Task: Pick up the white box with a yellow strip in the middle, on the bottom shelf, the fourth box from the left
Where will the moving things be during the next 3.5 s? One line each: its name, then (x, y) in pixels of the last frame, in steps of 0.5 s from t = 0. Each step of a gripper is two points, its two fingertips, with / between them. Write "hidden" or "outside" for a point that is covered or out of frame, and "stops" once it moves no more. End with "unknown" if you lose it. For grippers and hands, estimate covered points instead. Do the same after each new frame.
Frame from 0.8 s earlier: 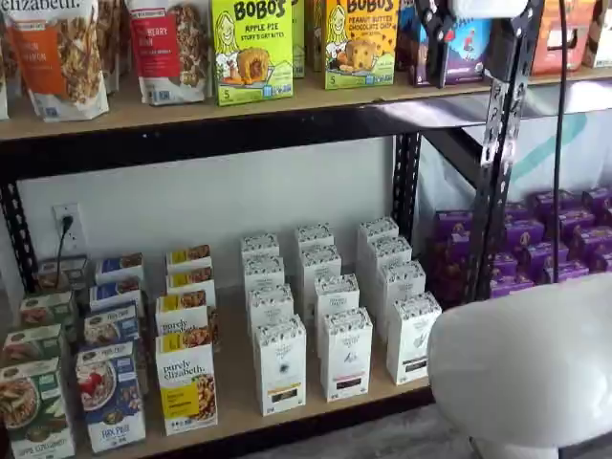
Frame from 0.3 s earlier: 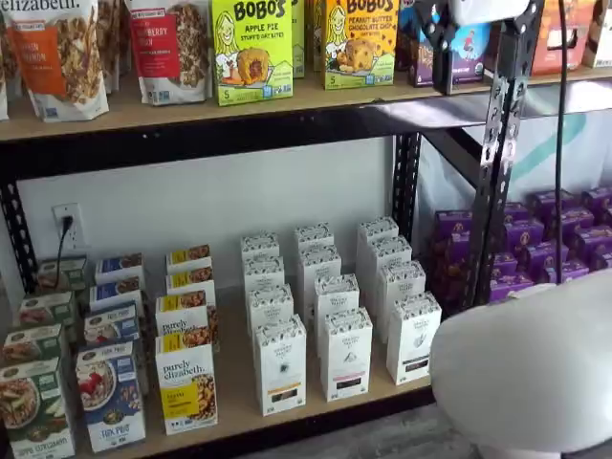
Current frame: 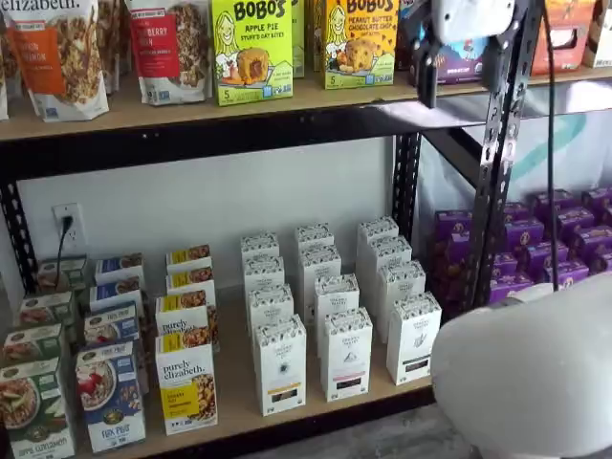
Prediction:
gripper: (429, 97)/(487, 84) (386, 144)/(440, 135) (355, 200)/(404, 190) (327, 249)/(373, 236) (301, 284)/(345, 274) (291, 311)/(332, 300) (288, 325)/(327, 316) (284, 334)/(321, 326)

